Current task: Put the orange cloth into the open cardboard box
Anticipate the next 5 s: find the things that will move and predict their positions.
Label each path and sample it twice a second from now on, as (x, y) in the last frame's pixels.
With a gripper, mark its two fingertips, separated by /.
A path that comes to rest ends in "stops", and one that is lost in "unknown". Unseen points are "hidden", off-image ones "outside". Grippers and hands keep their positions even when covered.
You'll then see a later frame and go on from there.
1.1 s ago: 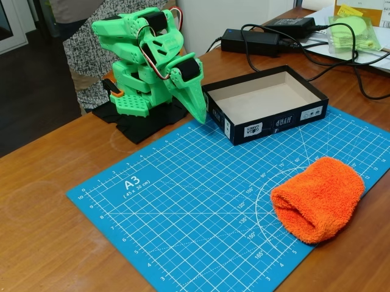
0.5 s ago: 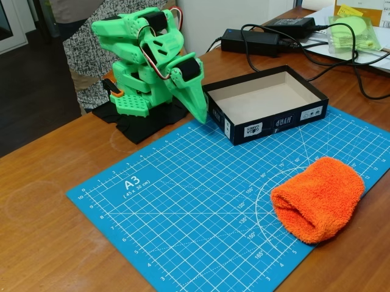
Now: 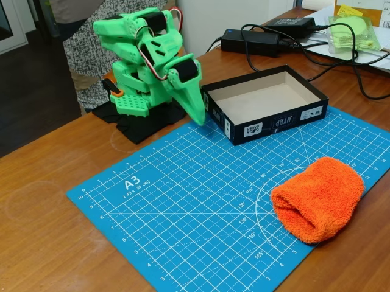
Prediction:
orange cloth: (318, 200) (318, 200) (318, 200) (320, 202) (316, 199) (303, 188) (321, 121) (315, 75) (281, 73) (264, 77) (275, 85)
gripper: (203, 125)/(205, 124) (245, 135)/(258, 137) (285, 168)/(311, 179) (297, 196)/(327, 209) (292, 202)/(305, 208) (286, 193)/(287, 194) (317, 128)/(318, 128) (314, 62)/(316, 61) (265, 54)/(267, 54) (282, 71)/(284, 71) (275, 82)/(276, 83)

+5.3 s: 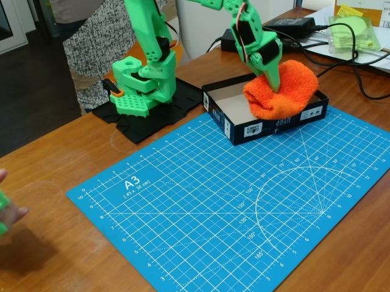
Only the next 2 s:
orange cloth: (281, 90) (276, 92) (272, 94) (268, 97) (268, 97)
gripper: (272, 94)/(273, 94) (271, 84)/(272, 84) (268, 87)/(289, 90) (262, 51)/(283, 40) (216, 106)/(216, 106)

